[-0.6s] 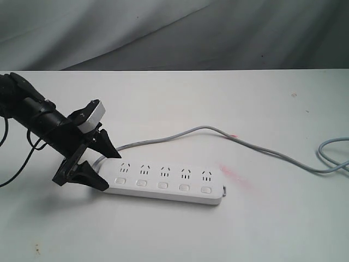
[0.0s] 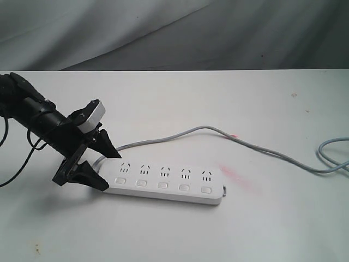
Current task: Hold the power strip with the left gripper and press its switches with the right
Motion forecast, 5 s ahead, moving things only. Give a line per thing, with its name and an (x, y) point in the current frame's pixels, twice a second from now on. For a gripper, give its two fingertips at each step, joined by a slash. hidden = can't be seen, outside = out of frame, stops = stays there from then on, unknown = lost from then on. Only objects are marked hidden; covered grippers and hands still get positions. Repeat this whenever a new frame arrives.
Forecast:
robot's left gripper: (119, 161)/(108, 188) (119, 161)/(108, 188) (119, 161)/(108, 188) (119, 161)/(108, 188) (120, 160)/(110, 187) (118, 156)/(107, 191) (99, 65)/(109, 98) outside outside stops

